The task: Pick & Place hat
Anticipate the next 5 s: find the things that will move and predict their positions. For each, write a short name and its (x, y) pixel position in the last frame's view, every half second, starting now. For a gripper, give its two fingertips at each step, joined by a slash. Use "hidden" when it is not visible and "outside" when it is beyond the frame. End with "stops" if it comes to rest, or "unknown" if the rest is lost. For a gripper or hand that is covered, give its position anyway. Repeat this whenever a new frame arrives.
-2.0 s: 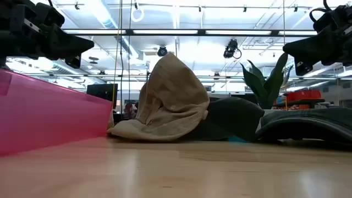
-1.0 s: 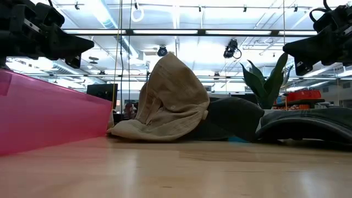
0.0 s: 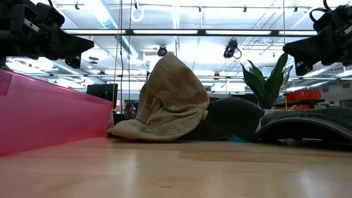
robot's left gripper: (93, 45)/(93, 45) (93, 45)/(93, 45) (93, 44)/(93, 44) (94, 26)/(94, 26) outside (99, 2)/(99, 2) outside (101, 9)/(102, 7) (88, 49)/(96, 46) (67, 85)/(73, 87) (62, 101)/(68, 104)
robot's right gripper: (285, 48)/(283, 50) (285, 48)/(283, 50) (285, 32)/(283, 35) (275, 29)/(274, 31) outside outside outside outside outside outside outside

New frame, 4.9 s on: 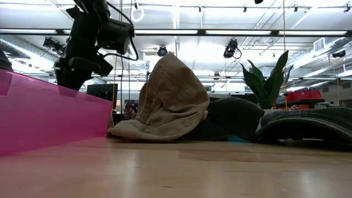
tan baseball cap: (85, 115) (85, 115) (85, 115) (89, 107) (94, 98) (98, 89) (132, 15) hidden hidden hidden hidden
robot's left gripper: (62, 98)/(68, 101) (72, 104)/(76, 106) (80, 105)/(84, 107) (75, 112)/(80, 115) (75, 115)/(76, 115) (105, 75)/(105, 75) outside outside outside outside outside

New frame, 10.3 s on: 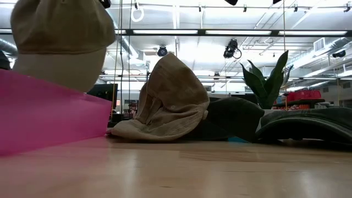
tan baseball cap: (62, 42) (45, 39) (42, 42) (36, 59) (41, 76) (48, 86) (50, 88) (50, 89) (51, 93) (52, 98) (52, 102)
robot's left gripper: outside outside outside (0, 16)/outside (35, 56)/(33, 55) (70, 77)/(70, 76) (81, 77)/(81, 76) (71, 78)/(72, 77) (58, 78)/(58, 78) (69, 91)/(69, 91) (63, 91)/(63, 88)

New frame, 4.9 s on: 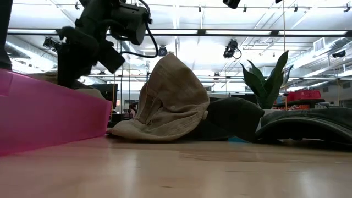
tan baseball cap: (166, 103) (166, 103) (166, 103) (166, 103) (166, 103) (167, 85) (164, 30) (168, 8) (174, 7) (177, 4) (181, 1)
dark gray baseball cap: (217, 119) (217, 119) (217, 119) (217, 119) (217, 119) (214, 119) (209, 119) stops
robot's left gripper: (62, 94)/(61, 92) (74, 61)/(73, 44) (148, 47)/(136, 44) (154, 77)/(139, 73) (153, 99)/(141, 97) (137, 87)/(137, 87) (140, 28)/(140, 28) outside outside outside outside

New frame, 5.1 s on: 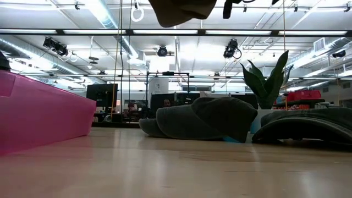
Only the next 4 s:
tan baseball cap: (181, 0) (188, 5) (204, 7) (217, 7) hidden hidden hidden hidden hidden

